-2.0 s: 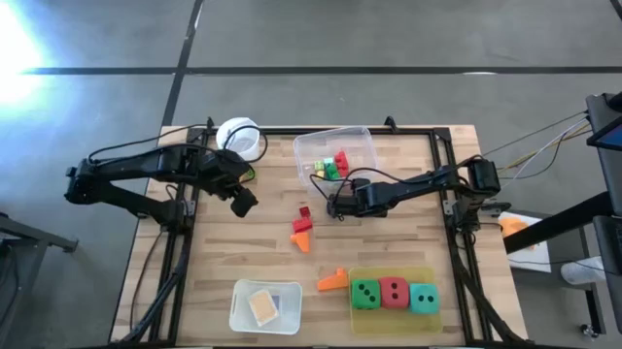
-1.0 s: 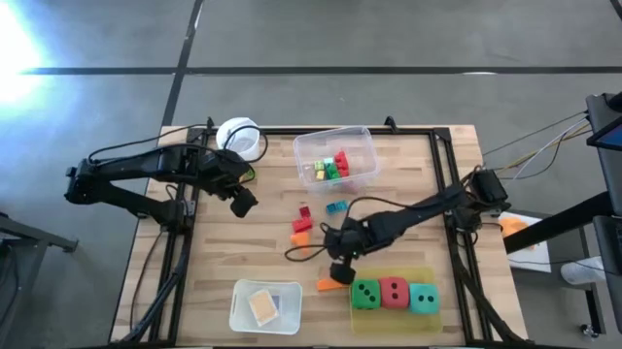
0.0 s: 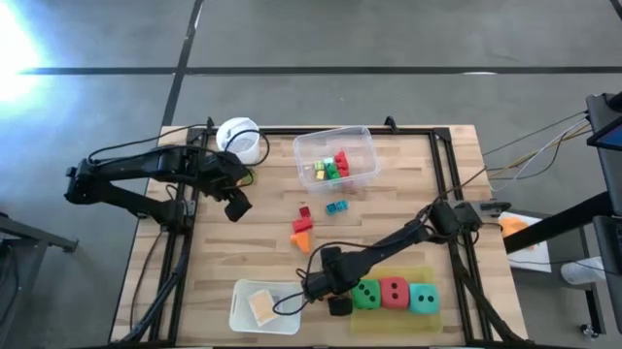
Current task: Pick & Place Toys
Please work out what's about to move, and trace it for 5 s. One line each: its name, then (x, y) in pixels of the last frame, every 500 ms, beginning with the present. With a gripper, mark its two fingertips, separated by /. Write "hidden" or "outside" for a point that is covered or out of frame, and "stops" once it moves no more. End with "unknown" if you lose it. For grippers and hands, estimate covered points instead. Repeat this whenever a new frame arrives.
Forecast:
orange toy piece: (332, 281) hidden hidden hidden hidden (341, 148) (341, 151) (341, 155) (343, 163) (346, 167) (348, 170)
robot's right gripper: (333, 297)/(329, 272) (336, 287)/(334, 277) (335, 286)/(333, 276) (354, 259)/(354, 248) (356, 203)/(363, 195) (345, 161)/(353, 157) (336, 148)/(345, 146) (333, 156)/(341, 153) (333, 161)/(342, 158) (342, 170)/(350, 167) (339, 171)/(347, 167)

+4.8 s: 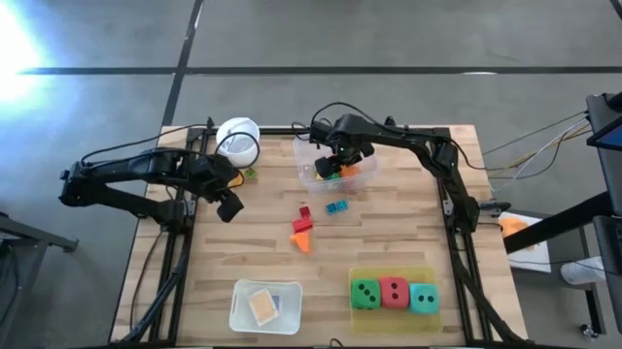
robot's left gripper: (233, 195)/(243, 208) (233, 195)/(243, 208) (233, 195)/(243, 208) (233, 195)/(243, 208) (234, 188)/(248, 198) (230, 172)/(247, 178) (224, 173)/(241, 178) (225, 182)/(242, 186) (226, 182)/(242, 185) (229, 186)/(244, 190) (234, 185)/(243, 188)
robot's right gripper: (339, 170)/(347, 167) (338, 170)/(346, 166) (333, 172)/(350, 163) (333, 172)/(351, 163) (332, 168)/(350, 157) (352, 163)/(370, 148) (372, 166)/(390, 151) (372, 171)/(389, 155) stops

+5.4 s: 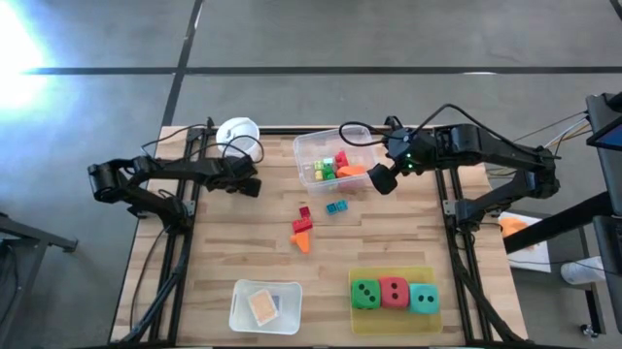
yellow-orange brick: hidden hidden hidden hidden hidden (279, 185) (284, 188) (291, 194) (295, 196) stops
robot's left gripper: (234, 185)/(245, 188) (234, 182)/(250, 183) (236, 183)/(246, 184) (237, 183)/(245, 184) (240, 190)/(248, 191) (260, 195)/(266, 196) (285, 193)/(285, 194) (296, 201)/(294, 204) stops
robot's right gripper: (369, 173)/(385, 157) (369, 173)/(385, 158) (369, 174)/(385, 159) (369, 176)/(385, 160) (369, 176)/(385, 160) (357, 186)/(365, 162) (324, 197)/(324, 167) (304, 206)/(297, 174) (302, 218)/(290, 188) (297, 209)/(292, 197) (296, 206)/(293, 200)

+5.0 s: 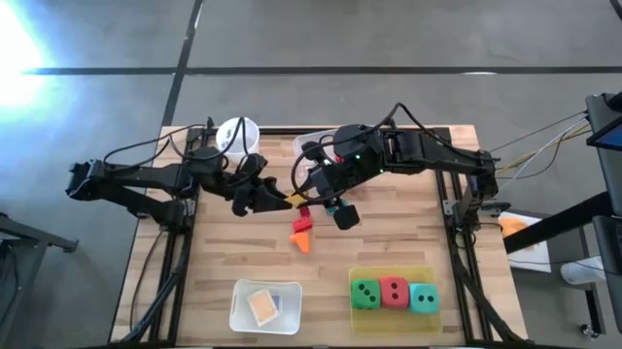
yellow-orange brick: (296, 199) (304, 192) (312, 185) (317, 180) hidden hidden hidden hidden hidden hidden hidden
green brick: hidden hidden hidden hidden hidden (328, 173) (328, 173) (328, 173) (328, 173) (321, 174) (314, 174)
robot's left gripper: (297, 202)/(294, 205) (299, 200)/(293, 204) (295, 197)/(287, 201) (276, 188)/(280, 193) (262, 188)/(272, 192) stops
robot's right gripper: (296, 206)/(293, 200) (295, 206)/(292, 200) (305, 202)/(302, 196) (323, 158)/(323, 151) (346, 130)/(349, 127) (346, 155)/(350, 152) (343, 154)/(347, 152) (348, 154)/(352, 152) (338, 169)/(340, 165) (334, 173)/(337, 171) (329, 171)/(332, 169)

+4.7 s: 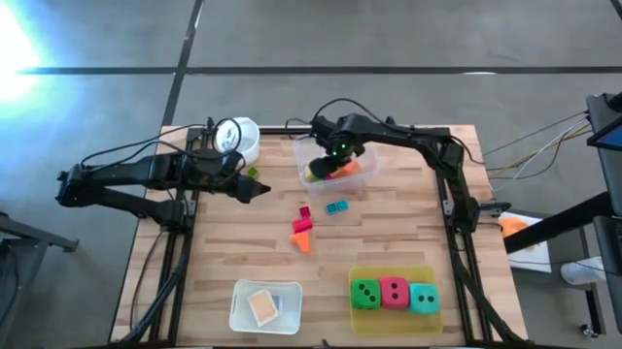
orange toy piece: (347, 170) (352, 172) (351, 173) (350, 173) (350, 173) (349, 173) (348, 174) (348, 174) (345, 169) (340, 163) (333, 160)
yellow-orange brick: hidden hidden (339, 172) (339, 172) (340, 172) (340, 174) (341, 174) (342, 174) (339, 171) (335, 166) (328, 161)
clear plastic bin: (336, 162) (336, 160) (336, 160) (336, 160) (336, 160) (334, 160) (334, 161) (334, 161) (328, 159) (321, 156) (315, 154)
red brick: hidden hidden hidden hidden hidden hidden (339, 162) (340, 162) (333, 158) (324, 155) (316, 153)
green brick: (317, 174) (313, 174) (313, 174) (313, 174) (313, 174) (313, 175) (313, 176) (313, 176) (309, 176) (305, 176) (302, 176)
robot's left gripper: (261, 185)/(271, 189) (261, 185)/(271, 189) (261, 185)/(271, 189) (261, 185)/(271, 189) (261, 185)/(271, 189) (261, 187)/(270, 192) (261, 187)/(270, 192) (260, 189)/(269, 195) (260, 190)/(269, 197) stops
robot's right gripper: (329, 171)/(333, 169) (331, 173)/(335, 171) (331, 174)/(334, 171) (328, 177)/(337, 171) (324, 179)/(340, 169) (330, 189)/(343, 172) (344, 208)/(364, 200) (330, 216)/(350, 208) (316, 214)/(333, 201) (320, 220)/(329, 201) (323, 223)/(332, 204)

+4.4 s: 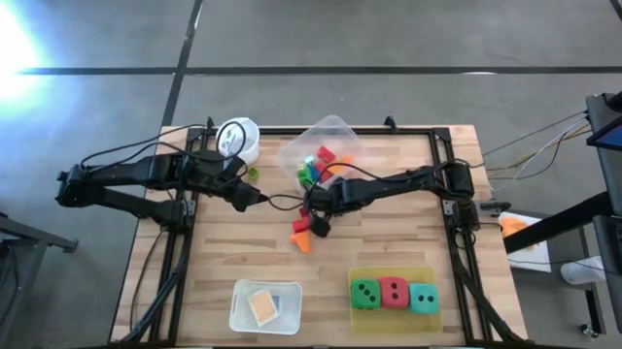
orange toy piece: (341, 164) (335, 160) (328, 157) (323, 154) stops
yellow-orange brick: (336, 167) (329, 162) (322, 157) (317, 153) stops
teal brick: hidden hidden hidden hidden hidden hidden hidden hidden hidden (335, 212) (327, 174)
clear plastic bin: (322, 157) (316, 154) (310, 152) (305, 149) stops
red brick: (326, 155) (317, 153) (309, 152) (302, 150) stops
robot's right gripper: (317, 219)/(329, 201) (323, 223)/(333, 204) (322, 222)/(328, 200) (331, 222)/(325, 200) (335, 226)/(327, 205) (333, 222)/(327, 201) (336, 224)/(331, 205) (333, 219)/(331, 210) (333, 221)/(332, 215) (336, 222)/(336, 215) (326, 181)/(328, 174)

